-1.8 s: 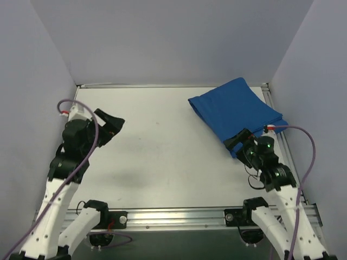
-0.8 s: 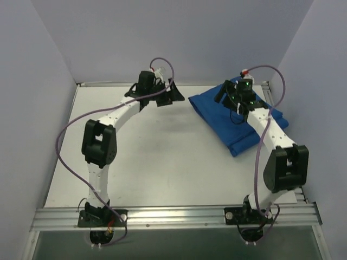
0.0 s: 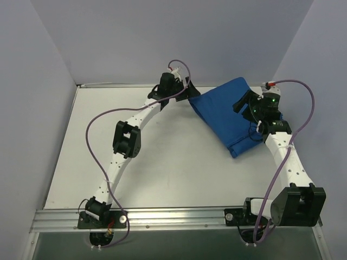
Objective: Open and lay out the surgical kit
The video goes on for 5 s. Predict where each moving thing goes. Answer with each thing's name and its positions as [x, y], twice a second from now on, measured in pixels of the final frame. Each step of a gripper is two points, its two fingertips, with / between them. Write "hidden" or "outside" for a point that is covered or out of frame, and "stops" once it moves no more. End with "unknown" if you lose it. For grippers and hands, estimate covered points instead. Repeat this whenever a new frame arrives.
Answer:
blue surgical wrap: [237, 115] [237, 115] [218, 119] [204, 127] [201, 131] stops
left gripper: [200, 94]/[187, 99] [195, 98]/[193, 100] [175, 117]/[172, 119] [165, 140]/[157, 145] [164, 142]/[152, 146] [175, 136]/[162, 136] [198, 134]/[187, 140] [220, 129]/[211, 145] [220, 131]/[210, 147] [225, 128]/[218, 144] [207, 133]/[203, 135]
right gripper: [234, 108]/[245, 118] [232, 109]/[243, 118] [230, 118]/[242, 127] [225, 133]/[239, 141] [222, 149]/[236, 156] [224, 152]/[232, 156] [225, 143]/[227, 145] [224, 134]/[227, 136] [226, 132]/[229, 134] [227, 130]/[230, 133] [229, 126]/[232, 129]

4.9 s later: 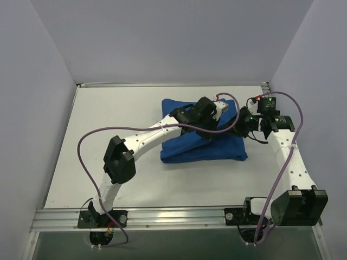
blue surgical wrap: [201, 131] [194, 129] [183, 131] [160, 134] [144, 136] [143, 136] [143, 136] [143, 136] [143, 136] [143, 136] [149, 134]
left gripper: [214, 135]/[210, 138] [165, 117]/[162, 119] [122, 119]/[119, 122] [100, 134]/[96, 139] [91, 138]/[83, 146] [103, 138]/[92, 147] [110, 148]/[103, 155] [114, 151]/[107, 158] [114, 152]/[108, 159] stops
right gripper: [228, 127]/[230, 129] [238, 122]/[242, 124] [244, 126]/[247, 127] [224, 128]/[227, 131] [208, 122]/[214, 125] [166, 122]/[178, 131] [127, 141]/[141, 155] [124, 150]/[138, 161] [128, 150]/[142, 160] [134, 146]/[143, 155] [175, 137]/[178, 140]

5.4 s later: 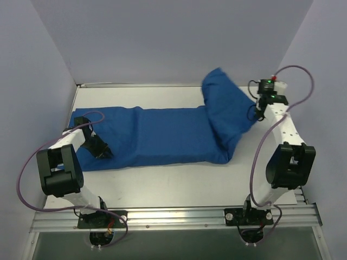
blue surgical wrap: [165, 130] [180, 136] [180, 136] [179, 132] [179, 124] stops
left gripper: [113, 155]/[111, 158] [110, 147]/[106, 150] [109, 145]/[107, 146] [111, 142]/[109, 143] [111, 134]/[108, 135] [109, 130]/[106, 133] [108, 128]/[103, 133] stops
right gripper: [255, 116]/[258, 118] [250, 120]/[253, 123] [227, 123]/[230, 125] [217, 125]/[220, 127] [213, 118]/[216, 120] [217, 113]/[222, 117] [218, 101]/[226, 108] [211, 96]/[216, 103] [204, 102]/[208, 107] [204, 100]/[207, 104] [207, 102]/[210, 105]

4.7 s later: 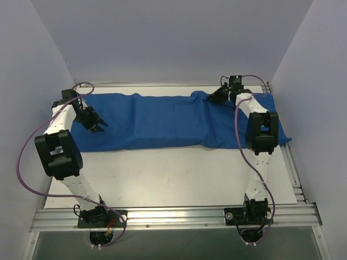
left gripper: [108, 126]/[104, 131] [108, 126]/[103, 131] [107, 125]/[103, 130] [107, 125]/[102, 130] [108, 125]/[103, 130] [109, 127]/[104, 132] [110, 128]/[105, 133] [111, 127]/[105, 133] [112, 126]/[106, 133] [112, 123]/[105, 131] [118, 121]/[110, 130]
right gripper: [206, 98]/[208, 101] [208, 104]/[211, 107] [210, 136]/[212, 138] [219, 104]/[228, 111] [219, 105]/[228, 109] [227, 103]/[237, 109] [228, 104]/[237, 109] [229, 105]/[236, 109] [231, 106]/[236, 109] [239, 101]/[242, 104] [248, 126]/[251, 130]

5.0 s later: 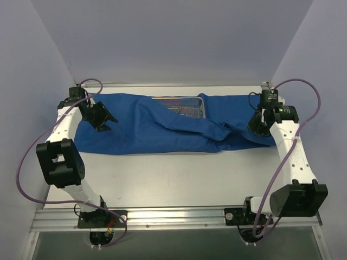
blue surgical wrap: [177, 124] [182, 127] [183, 128] [183, 128] [183, 128] [183, 129] [182, 130] [178, 133] [175, 136] stops
left gripper: [118, 121]/[110, 129] [122, 121]/[114, 128] [124, 121]/[116, 128] [126, 124]/[118, 130] [126, 126]/[118, 132] [123, 127]/[115, 133] [115, 126]/[108, 132] [109, 126]/[105, 130] [104, 125]/[101, 128] [115, 127]/[113, 129] [124, 126]/[122, 127]
right gripper: [248, 128]/[252, 132] [239, 129]/[252, 138] [196, 110]/[212, 115] [163, 101]/[176, 102] [158, 108]/[170, 108] [154, 113]/[162, 114] [155, 112]/[158, 114] [177, 104]/[181, 106] [200, 96]/[203, 98] [216, 109]/[219, 111] [226, 118]/[229, 119]

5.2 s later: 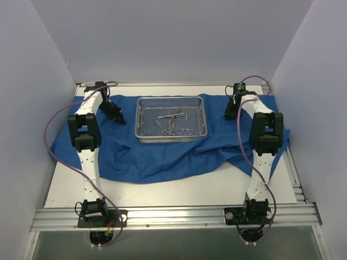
left gripper: [126, 123]/[124, 124] [130, 114]/[128, 115] [132, 107]/[130, 109] [114, 92]/[109, 96] [108, 122]/[105, 124] [102, 152]/[100, 153] [99, 168]/[97, 170] [89, 152]/[86, 154] [88, 148]/[86, 150] [87, 144]/[85, 146] [86, 138]/[84, 141]
right gripper: [225, 118]/[228, 119] [226, 110]/[228, 112] [228, 106]/[230, 107] [230, 103]/[234, 106] [204, 113]/[209, 114] [177, 123]/[184, 123] [139, 151]/[143, 150] [130, 162]/[133, 161] [131, 179]/[135, 179] [133, 188]/[136, 187] [120, 182]/[123, 182]

